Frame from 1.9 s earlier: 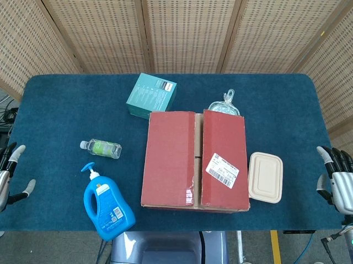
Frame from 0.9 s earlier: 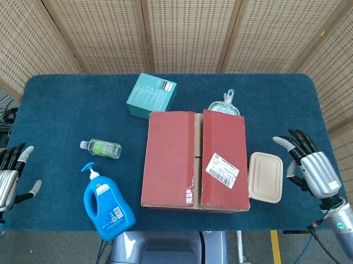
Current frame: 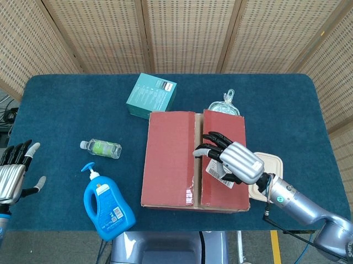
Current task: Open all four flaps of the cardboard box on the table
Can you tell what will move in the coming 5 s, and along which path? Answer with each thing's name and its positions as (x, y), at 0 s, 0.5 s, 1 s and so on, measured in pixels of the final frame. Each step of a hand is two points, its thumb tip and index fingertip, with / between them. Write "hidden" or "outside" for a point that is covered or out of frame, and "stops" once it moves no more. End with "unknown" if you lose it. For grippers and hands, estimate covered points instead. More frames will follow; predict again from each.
red cardboard box: (196, 162) (196, 162) (196, 162) (196, 162) (197, 161) (197, 162) (199, 161) (211, 160) (207, 162) stops
left robot hand: (44, 178)/(39, 144) (46, 177)/(41, 145) (47, 178)/(42, 146) (48, 178)/(43, 145) (49, 176)/(45, 144) (52, 175)/(48, 143) (53, 175)/(49, 142) (62, 174)/(62, 141) (83, 166)/(92, 138) (110, 162)/(131, 140) (147, 167)/(174, 154)
right robot hand: (220, 164)/(194, 154) (211, 164)/(188, 156) (213, 162)/(193, 156) (218, 160)/(200, 152) (227, 157)/(208, 148) (242, 152)/(222, 141) (260, 144)/(238, 132) (280, 139)/(259, 125) (292, 141)/(273, 120) (299, 149)/(283, 122) (302, 160)/(288, 132)

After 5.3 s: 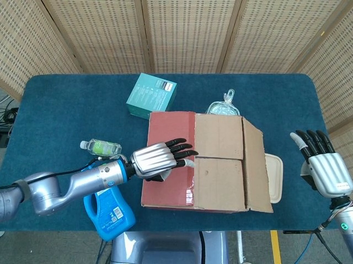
red cardboard box: (205, 163) (205, 163) (205, 163) (204, 162) (204, 161) (202, 161) (198, 160) (192, 161) stops
left robot hand: (169, 172)/(194, 166) (186, 170)/(203, 168) (186, 169)/(196, 166) (181, 165)/(192, 161) (172, 159)/(182, 157) (148, 154)/(160, 152) (123, 151)/(136, 148) (110, 154)/(122, 148) (121, 158)/(136, 133) (140, 164)/(157, 127) (151, 159)/(165, 123)
right robot hand: (305, 163)/(291, 134) (310, 163)/(296, 134) (312, 163)/(299, 134) (314, 162)/(301, 133) (313, 161)/(300, 132) (310, 160)/(296, 132) (307, 160)/(292, 131) (302, 159)/(287, 131) (299, 161)/(285, 133) (295, 163)/(283, 137) (295, 164)/(283, 137)

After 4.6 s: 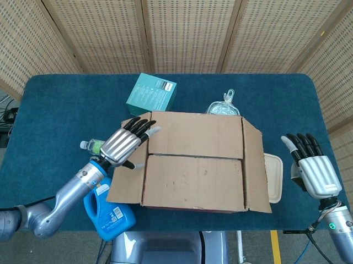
red cardboard box: (190, 163) (190, 163) (190, 163) (190, 163) (190, 163) (191, 162) (191, 156) stops
left robot hand: (143, 164)/(160, 128) (153, 158)/(167, 122) (160, 157)/(173, 121) (162, 155)/(175, 117) (163, 150)/(176, 111) (162, 124)/(172, 84) (161, 106)/(170, 67) (157, 97)/(165, 57) (154, 98)/(161, 58) (151, 121)/(153, 99) (156, 141)/(156, 131)
right robot hand: (295, 163)/(282, 137) (295, 164)/(283, 137) (300, 164)/(289, 137) (304, 164)/(293, 137) (307, 164)/(297, 136) (308, 164)/(298, 136) (311, 164)/(300, 137) (311, 164)/(300, 137) (309, 165)/(299, 137) (307, 166)/(296, 139) (308, 168)/(298, 141)

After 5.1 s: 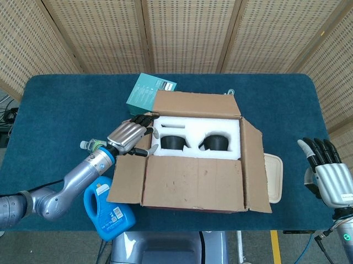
red cardboard box: (191, 156) (191, 156) (191, 156) (191, 156) (191, 156) (191, 156) (191, 156) (191, 156) (192, 168) (191, 174) (191, 172)
left robot hand: (157, 145)/(158, 137) (166, 156)/(165, 148) (170, 160)/(169, 154) (175, 161)/(172, 155) (174, 158)/(174, 156) (174, 161)/(176, 161) (168, 166)/(174, 169) (155, 182)/(166, 192) (146, 205)/(155, 216) (142, 205)/(149, 211) (137, 173)/(142, 165)
right robot hand: (309, 169)/(298, 141) (314, 169)/(304, 142) (318, 170)/(308, 142) (321, 170)/(311, 141) (319, 168)/(309, 140) (317, 168)/(307, 140) (315, 167)/(305, 139) (310, 166)/(300, 139) (308, 166)/(298, 139) stops

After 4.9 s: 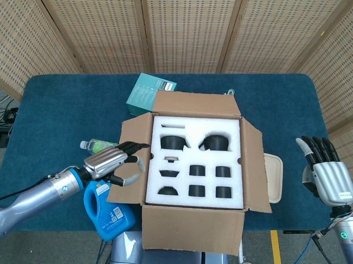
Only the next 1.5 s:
left robot hand: (138, 176)/(143, 170) (131, 163)/(136, 145) (113, 157)/(117, 128) (84, 162)/(83, 129)

